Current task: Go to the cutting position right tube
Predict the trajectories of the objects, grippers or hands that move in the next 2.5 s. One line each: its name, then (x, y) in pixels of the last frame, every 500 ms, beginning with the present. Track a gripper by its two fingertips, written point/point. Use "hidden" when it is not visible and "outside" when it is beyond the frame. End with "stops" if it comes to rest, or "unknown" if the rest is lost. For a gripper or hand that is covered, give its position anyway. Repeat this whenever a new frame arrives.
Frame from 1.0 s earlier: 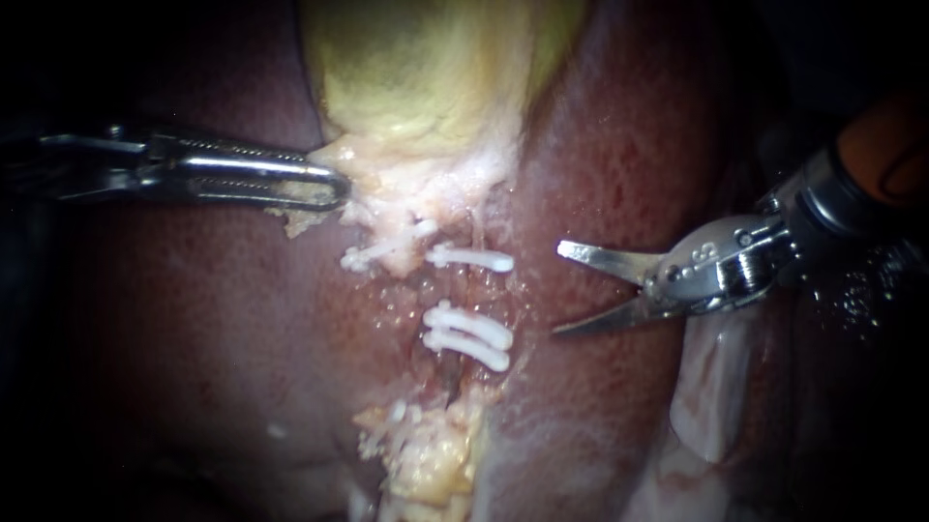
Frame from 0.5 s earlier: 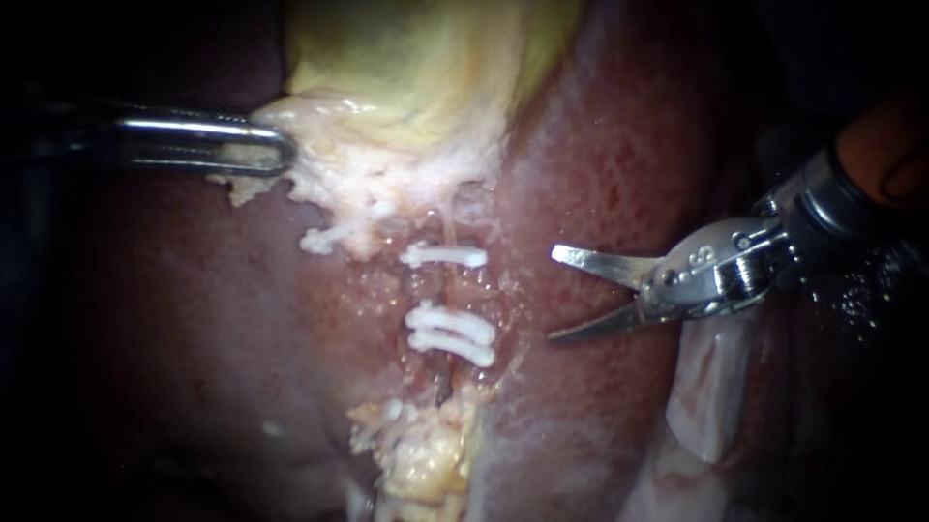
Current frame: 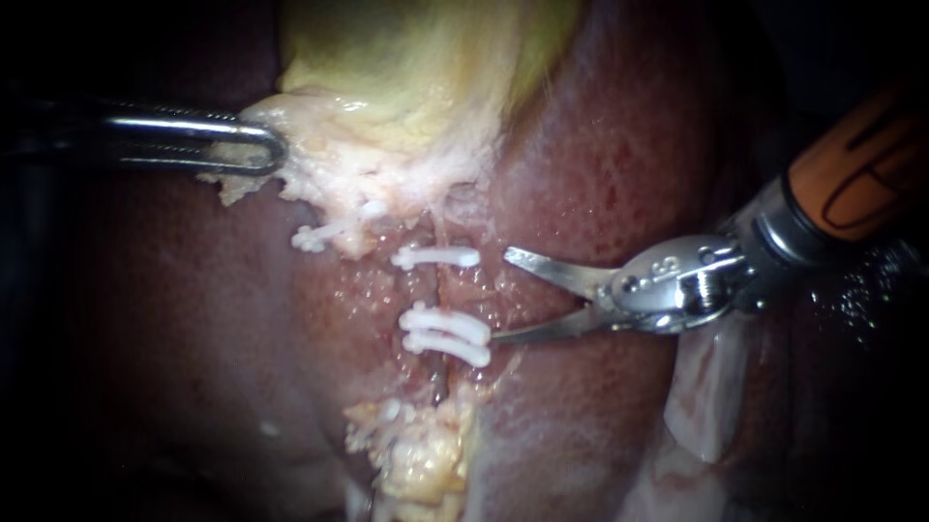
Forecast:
right gripper: (507, 254)/(491, 341) (466, 257)/(453, 322) (450, 280)/(463, 349) (395, 289)/(406, 361) (359, 294)/(377, 364) (342, 297)/(354, 363)

